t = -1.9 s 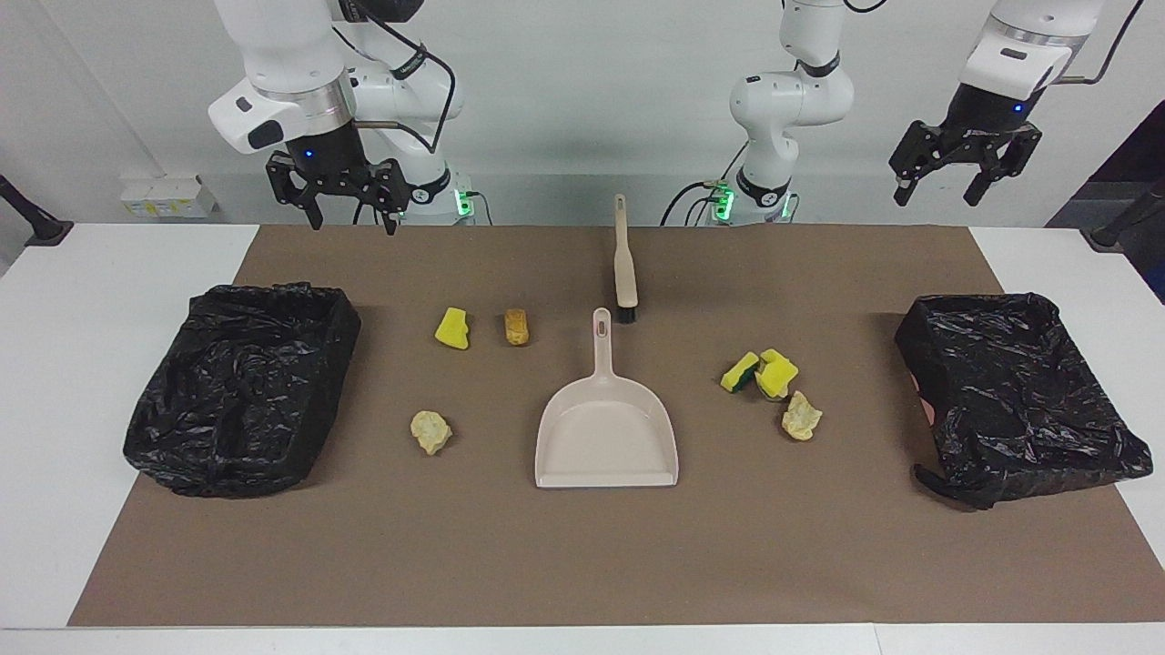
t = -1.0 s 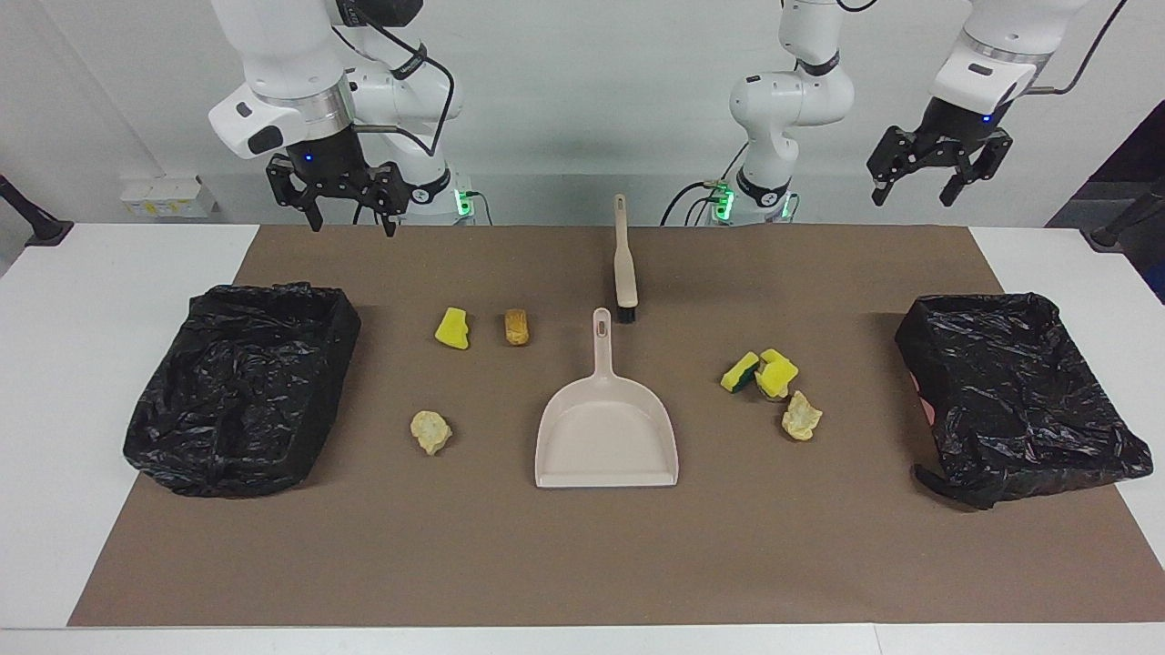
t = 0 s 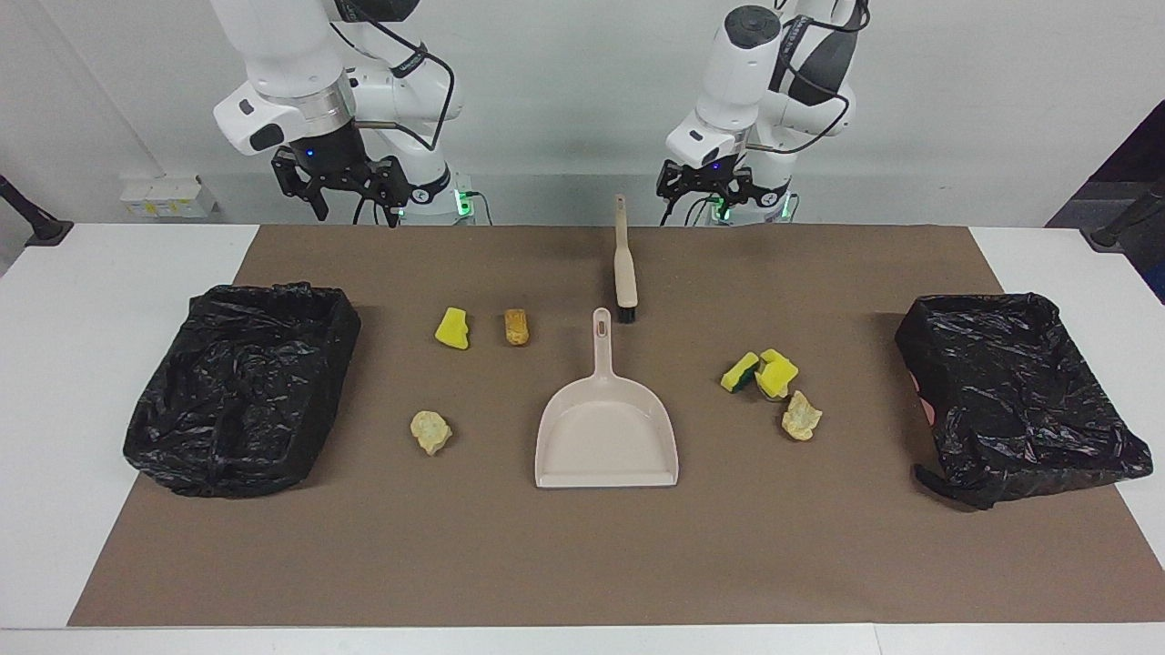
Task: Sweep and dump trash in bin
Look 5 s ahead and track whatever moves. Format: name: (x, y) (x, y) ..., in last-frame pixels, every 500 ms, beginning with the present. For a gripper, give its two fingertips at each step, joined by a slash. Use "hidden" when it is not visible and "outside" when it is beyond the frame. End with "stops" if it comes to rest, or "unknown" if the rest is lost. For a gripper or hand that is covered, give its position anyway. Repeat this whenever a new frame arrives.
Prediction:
beige hand brush with black bristles: (624, 266) (624, 266) (625, 266) (638, 271) (695, 257) (791, 276) (831, 323) (837, 342) (825, 341) (790, 332) (793, 323)
robot's left gripper: (670, 212)/(718, 216) (612, 232)/(654, 234) (603, 234)/(639, 236) (630, 237)/(642, 238) (678, 220)/(691, 220) (782, 226)/(795, 226) (821, 291)/(835, 290) (818, 303)/(831, 303) (809, 307)/(821, 305) (765, 297)/(777, 294) (747, 291)/(759, 287)
robot's right gripper: (326, 216)/(391, 223) (308, 222)/(371, 230) (324, 234)/(388, 240) (398, 296)/(461, 297) (478, 336)/(536, 334) (558, 339)/(611, 339) (584, 356)/(629, 356) (588, 362)/(610, 362) (590, 363)/(607, 363) (575, 365)/(591, 360) (557, 371)/(569, 360)

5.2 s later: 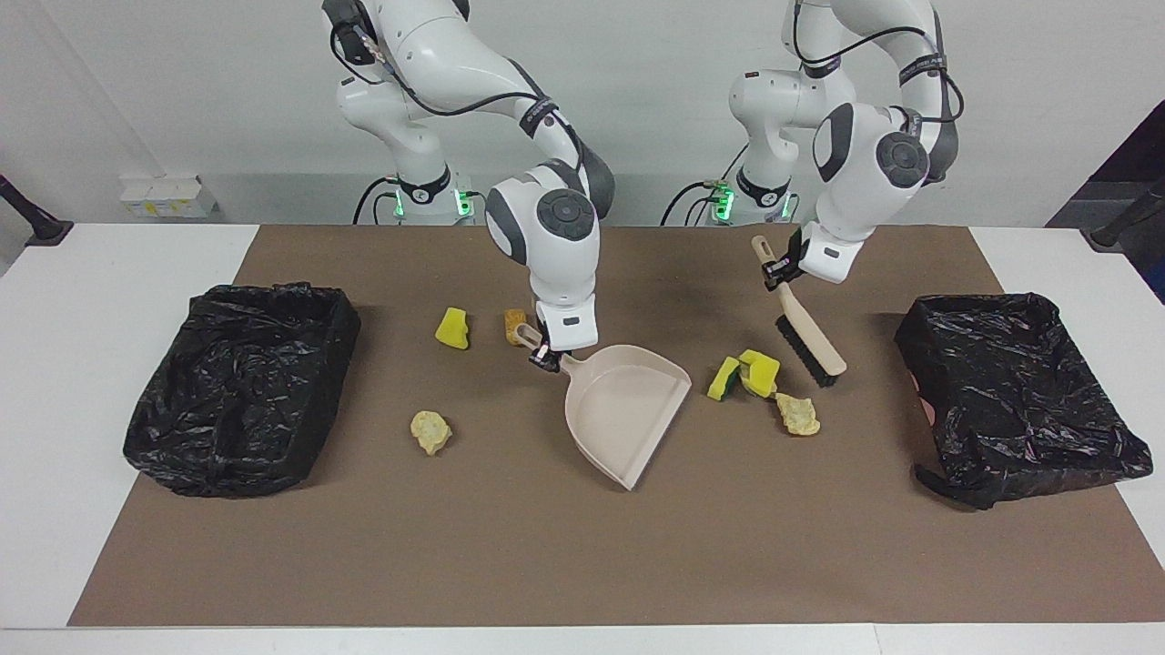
beige dustpan: (615, 404) (605, 397) (597, 394) (597, 391) stops
beige hand brush with black bristles: (803, 320) (815, 338) (755, 334) (681, 337) (672, 330) (786, 343) (808, 369) (711, 358) (665, 329) (692, 348) (697, 364)
yellow and green sponge piece: (725, 378) (725, 378) (706, 381) (638, 397) (599, 397) (596, 397) (596, 395) (601, 393) (595, 388) stops
yellow and green sponge piece: (759, 371) (759, 371) (736, 373) (663, 381) (624, 384) (621, 383) (621, 381) (624, 378) (618, 369) (632, 361) (640, 355)
pale yellow crumpled scrap: (797, 415) (797, 415) (786, 415) (785, 415) (785, 415) (785, 415) (761, 419) (693, 426) (659, 418) (657, 413) (645, 409)
tan crumpled scrap: (757, 382) (757, 382) (734, 384) (672, 389) hidden hidden hidden hidden (619, 373) stops
robot's left gripper: (769, 288)/(780, 284) (792, 304)/(804, 301) (731, 300)/(742, 298) (658, 308)/(670, 307) (645, 291)/(658, 291) (774, 299)/(788, 297) (798, 336)/(811, 334) (692, 322)/(705, 323) (644, 291)/(656, 294) (709, 307)/(723, 309) (692, 339)/(706, 340)
robot's right gripper: (554, 370)/(563, 358) (541, 377)/(547, 363) stops

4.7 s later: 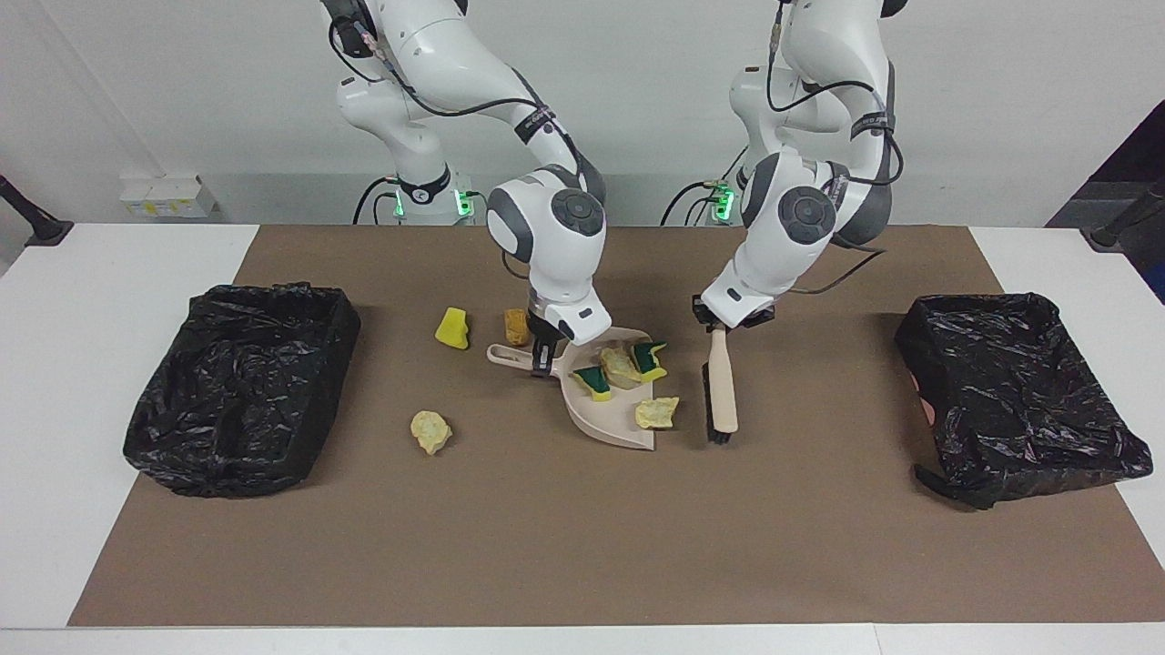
beige dustpan: (597, 384) (596, 384) (593, 384) (590, 384) (588, 386) (586, 388) (573, 391) (516, 394) (407, 387) (286, 368) (204, 352)
beige hand brush with black bristles: (719, 371) (677, 357) (655, 342) (715, 322) (692, 286) (661, 277) (636, 273) (632, 281) stops
yellow and green sponge piece: (592, 382) (588, 382) (584, 382) (582, 384) (579, 386) (577, 389) (564, 392) (506, 396) (398, 387) (273, 366) (185, 347)
yellow and green sponge piece: (648, 360) (633, 351) (623, 344) (622, 351) (619, 351) (616, 352) (602, 353) (547, 354) (450, 343) (340, 325) (262, 316)
pale yellow crumpled scrap: (657, 413) (634, 406) (613, 400) (611, 402) (608, 404) (606, 406) (594, 409) (539, 412) (430, 405) (304, 386) (215, 372)
tan crumpled scrap: (619, 368) (609, 363) (599, 360) (595, 362) (593, 364) (590, 366) (577, 368) (521, 371) (418, 361) (302, 342) (222, 326)
robot's left gripper: (710, 329)/(723, 331) (669, 327)/(682, 329) (641, 305)/(654, 305) (693, 284)/(705, 282) (672, 249)/(685, 247) (635, 241)/(646, 239) (619, 243)/(631, 242) (613, 253)/(624, 252) (608, 255)/(639, 252) (639, 269)/(682, 262) (717, 278)/(764, 272)
robot's right gripper: (537, 376)/(539, 362) (537, 376)/(539, 362) (534, 377)/(536, 363) (531, 379)/(532, 365) (528, 381)/(530, 367) (526, 385)/(528, 371) (517, 392)/(517, 378) (450, 400)/(452, 385) (337, 391)/(341, 375) (187, 354)/(198, 339) (108, 330)/(121, 315)

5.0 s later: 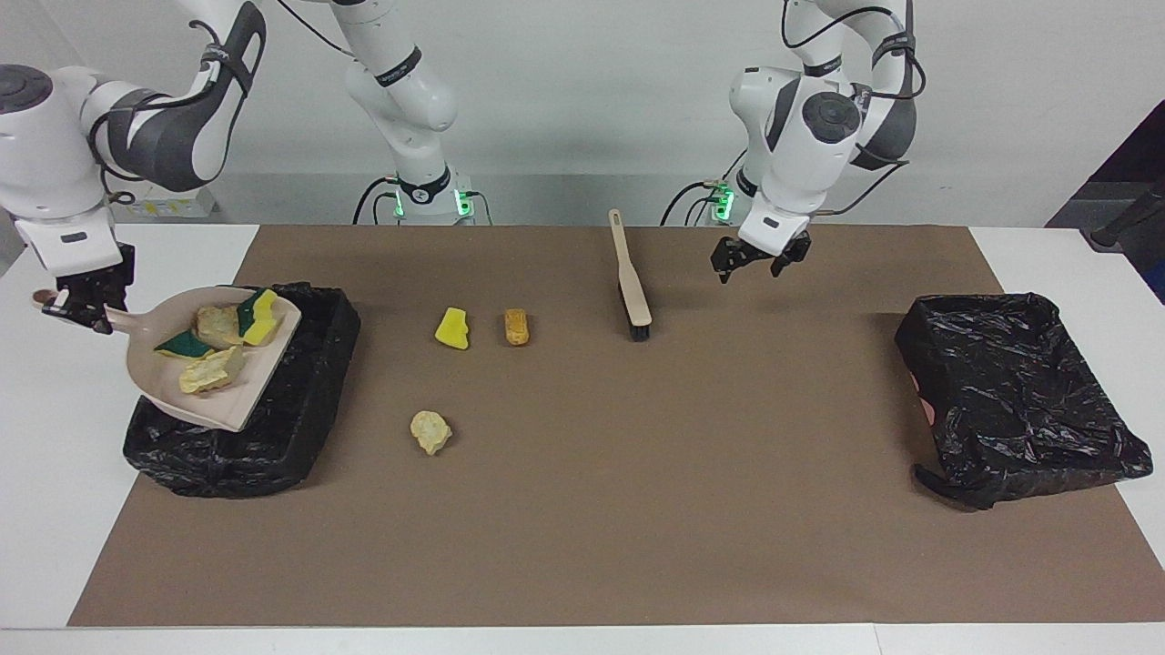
beige dustpan: (200, 351) (179, 363) (165, 352) (143, 336) (150, 327) (177, 324) (221, 353) (265, 383) (350, 416) (447, 442) (479, 449)
yellow and green sponge piece: (182, 346) (168, 358) (187, 354) (181, 342) (206, 338) (292, 374) hidden hidden (295, 375) stops
yellow and green sponge piece: (259, 317) (253, 345) (282, 363) (291, 368) (291, 368) (289, 368) hidden hidden (289, 368) stops
pale yellow crumpled scrap: (211, 371) (195, 389) (233, 410) (255, 417) (255, 417) (255, 417) hidden hidden (255, 417) stops
tan crumpled scrap: (218, 326) (213, 341) (258, 350) (259, 355) (251, 355) (251, 355) hidden hidden (251, 355) stops
robot's left gripper: (723, 280)/(770, 274) (812, 291)/(860, 288) (857, 282)/(908, 281) (883, 249)/(939, 249) (897, 228)/(956, 228) (904, 226)/(965, 226) stops
robot's right gripper: (105, 329)/(119, 314) (83, 328)/(98, 313) (87, 316)/(100, 300) (47, 284)/(61, 268) (82, 273)/(93, 256) (123, 265)/(133, 248) (100, 261)/(114, 246) (179, 323)/(195, 310) (275, 353)/(294, 344) (388, 368)/(408, 362) (479, 387)/(499, 384)

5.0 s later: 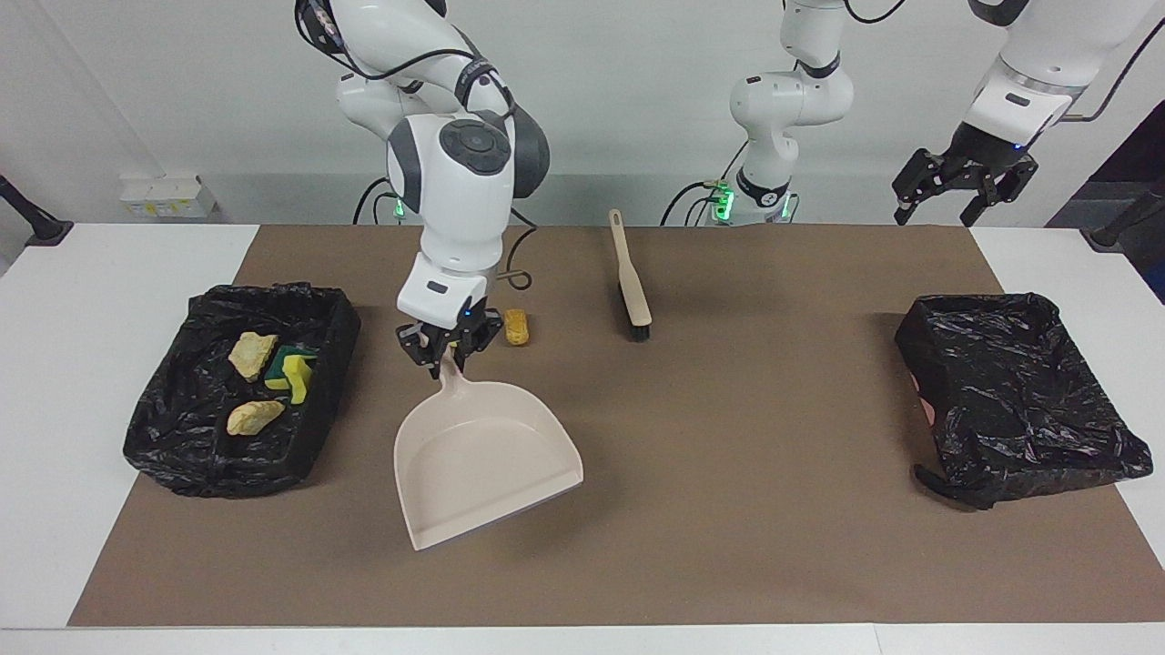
beige dustpan: (481, 449) (604, 451) (630, 447) (655, 436) stops
robot's right gripper: (487, 389)/(507, 386) (591, 382)/(609, 383) (630, 375)/(647, 377) (642, 373)/(659, 373) (636, 371)/(654, 371) (627, 360)/(673, 359) (614, 341)/(667, 330) (587, 304)/(643, 291) (605, 273)/(655, 262) (585, 237)/(629, 227) (601, 245)/(640, 234)

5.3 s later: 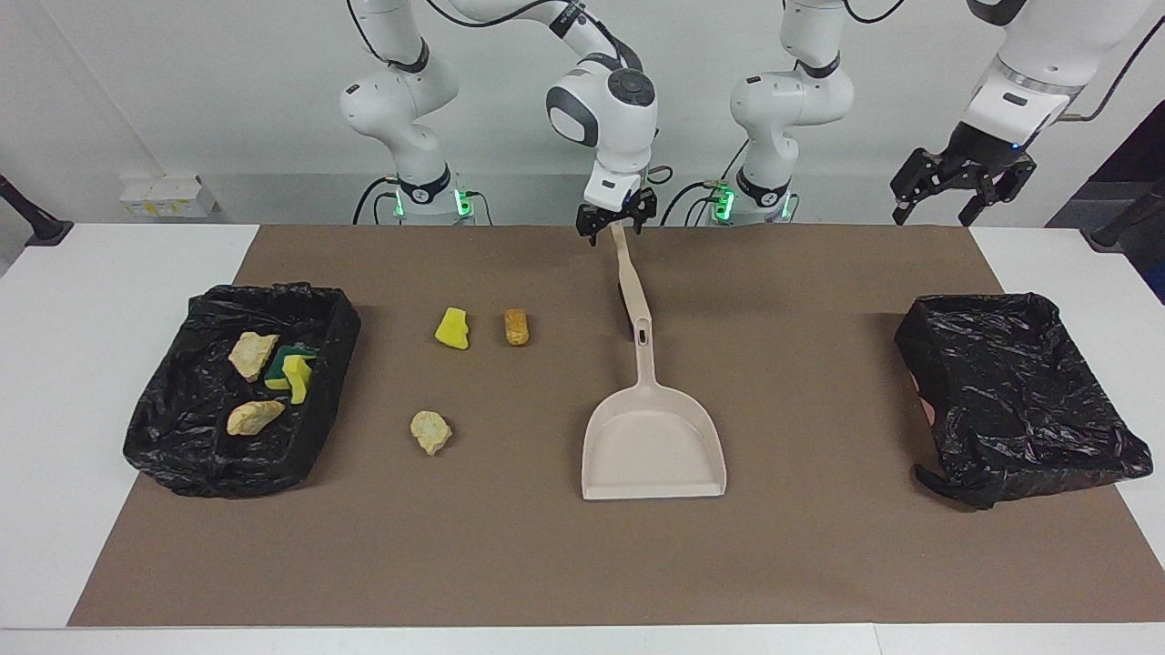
beige dustpan: (652, 431) (652, 431) (652, 431) (652, 431) (652, 431) (652, 431) (650, 438) (653, 427) (655, 378) (634, 335) (632, 331)
beige hand brush with black bristles: (632, 282) (634, 279) (621, 275) (574, 272) (517, 276) (476, 278) (458, 270) (454, 270) (479, 293) (505, 309) (512, 293)
yellow sponge piece: (451, 327) (451, 327) (451, 327) (451, 327) (451, 327) (451, 327) (451, 327) (457, 333) (471, 349) (477, 357) (477, 357)
robot's left gripper: (852, 267)/(912, 266) (745, 336)/(800, 333) (649, 365)/(701, 365) (623, 354)/(672, 356) (623, 350)/(672, 353) (631, 354)/(658, 355) (649, 358)/(666, 361) (706, 342)/(722, 351) (720, 315)/(729, 328) (702, 290)/(708, 303) (696, 291)/(703, 303)
robot's right gripper: (600, 247)/(639, 236) (610, 248)/(629, 242) (613, 243)/(624, 240) (563, 224)/(576, 225) (504, 228)/(517, 232) (480, 229)/(492, 235) (469, 221)/(480, 227) (482, 234)/(493, 239) (506, 259)/(518, 263) (525, 259)/(537, 263) (524, 234)/(536, 239)

